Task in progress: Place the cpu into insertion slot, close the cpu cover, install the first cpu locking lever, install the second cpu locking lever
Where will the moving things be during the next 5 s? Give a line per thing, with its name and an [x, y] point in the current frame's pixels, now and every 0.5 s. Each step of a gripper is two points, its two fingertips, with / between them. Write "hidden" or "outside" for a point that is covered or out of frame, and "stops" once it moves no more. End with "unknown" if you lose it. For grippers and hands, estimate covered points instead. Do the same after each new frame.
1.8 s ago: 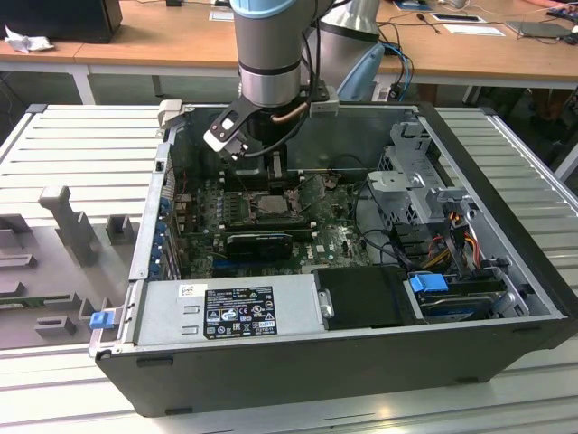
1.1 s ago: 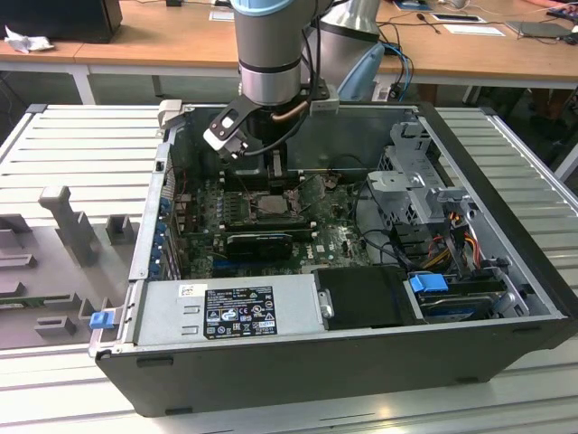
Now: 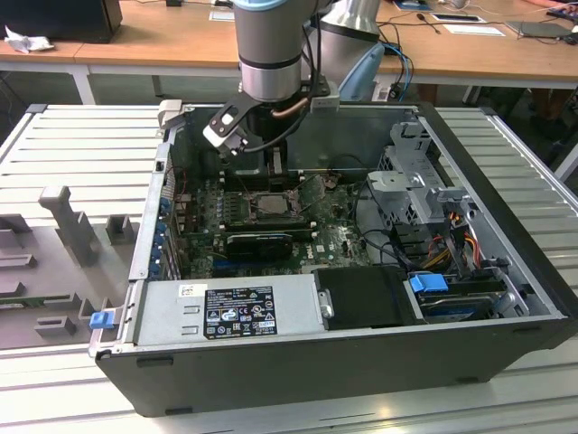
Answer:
gripper: [277, 192]/[277, 192] [277, 191]/[277, 191] [277, 190]/[277, 190] [277, 189]/[277, 189] [277, 188]/[277, 187] [277, 186]/[277, 186] [278, 185]/[277, 185] [278, 184]/[278, 184] [279, 183]/[279, 182] [283, 183]/[283, 183] [283, 181]/[283, 180]

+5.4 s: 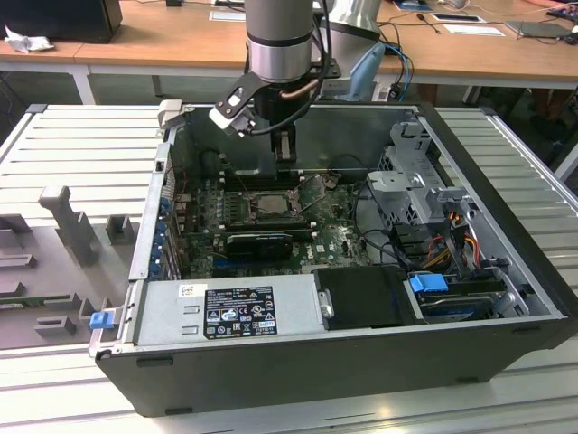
gripper: [284, 181]/[284, 180] [288, 180]/[288, 180] [294, 180]/[293, 180] [299, 180]/[299, 180] [304, 180]/[304, 180] [312, 180]/[312, 180] [320, 182]/[320, 181] [329, 182]/[329, 182] [335, 184]/[335, 184] [335, 188]/[335, 187] [328, 188]/[328, 188]

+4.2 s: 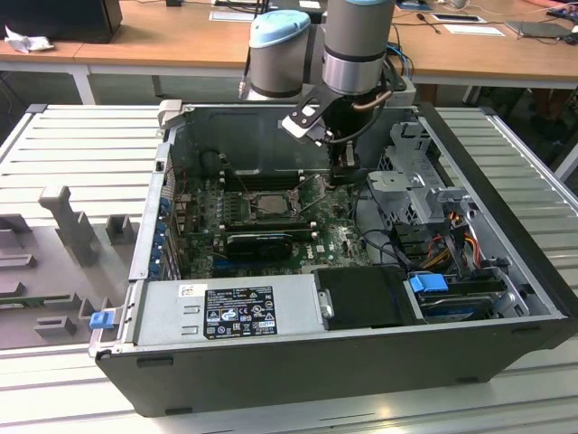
metal cpu cover: [310, 192] [308, 191] [306, 190] [303, 189] [297, 188] [288, 192] [275, 202] stops
gripper: [336, 186]/[336, 186] [331, 188]/[331, 188] [325, 188]/[325, 188] [320, 188]/[320, 188] [311, 188]/[311, 188] [299, 189]/[299, 189] [293, 193]/[293, 192] [288, 196]/[288, 195] [282, 196]/[282, 196] [279, 196]/[279, 196] [277, 196]/[277, 196]

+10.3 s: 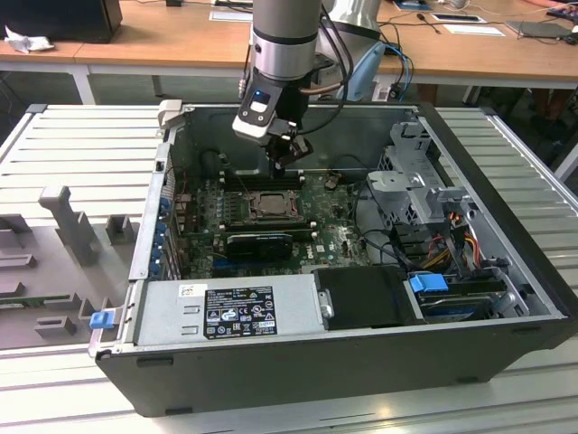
gripper: [276, 178]/[276, 178] [276, 178]/[276, 178] [276, 178]/[275, 178] [275, 178]/[275, 178] [276, 178]/[275, 178] [277, 179]/[277, 179] [277, 179]/[276, 179] [276, 180]/[276, 180] [275, 181]/[275, 181] [266, 181]/[266, 181] [251, 182]/[251, 182]

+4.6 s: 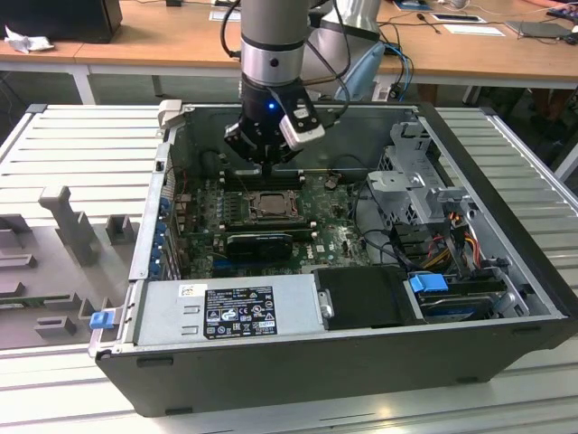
cpu locking lever: [239, 180] [239, 180] [239, 180] [239, 180] [239, 180] [246, 180] [253, 181] [260, 181] [267, 184] stops
gripper: [264, 181]/[264, 181] [248, 182]/[247, 182] [231, 182]/[231, 182] [224, 178]/[223, 178] [224, 175]/[223, 175] [228, 173]/[228, 173] [241, 173]/[241, 173] [250, 174]/[249, 174] [257, 170]/[257, 170] [260, 172]/[259, 172] [261, 173]/[261, 173]

